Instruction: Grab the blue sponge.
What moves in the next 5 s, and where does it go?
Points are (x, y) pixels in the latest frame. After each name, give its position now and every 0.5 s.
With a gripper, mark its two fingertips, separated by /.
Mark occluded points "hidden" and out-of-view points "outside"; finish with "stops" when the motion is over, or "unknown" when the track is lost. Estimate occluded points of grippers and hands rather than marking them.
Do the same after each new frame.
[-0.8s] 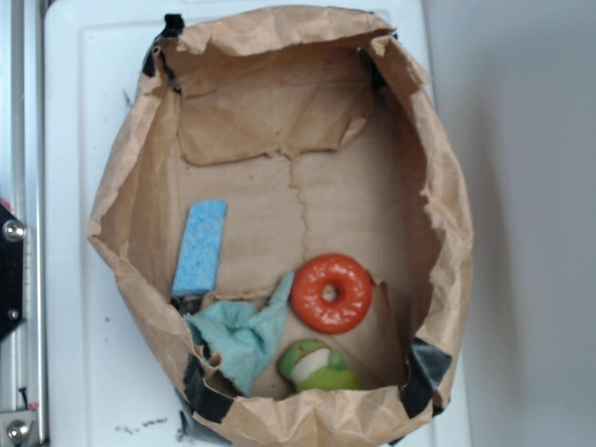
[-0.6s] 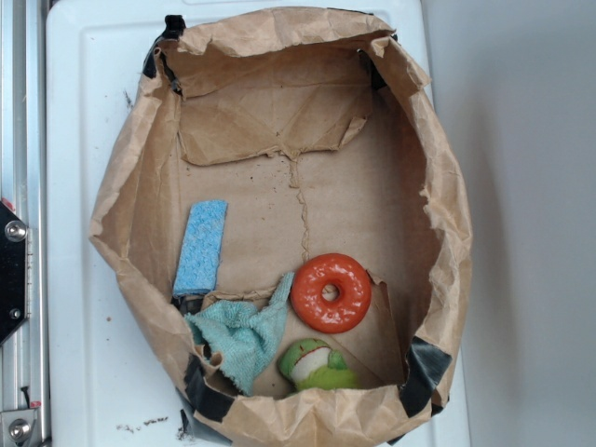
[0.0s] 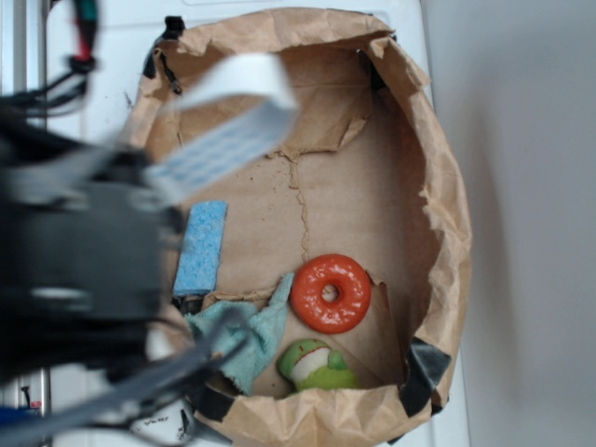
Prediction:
blue sponge: (200, 248) (200, 248) (200, 248) (200, 248) (200, 248) (200, 248) (200, 248) (200, 248) (200, 248) (205, 248) (186, 233)
black robot gripper: (79, 321)/(19, 219) (293, 272)/(238, 168) (266, 261)/(218, 172) (240, 250)/(198, 176) (233, 248)/(192, 177) (224, 266)/(172, 210) (223, 266)/(162, 229) (236, 260)/(174, 228) (241, 263)/(174, 231) (230, 261)/(185, 231) (210, 247)/(176, 211)

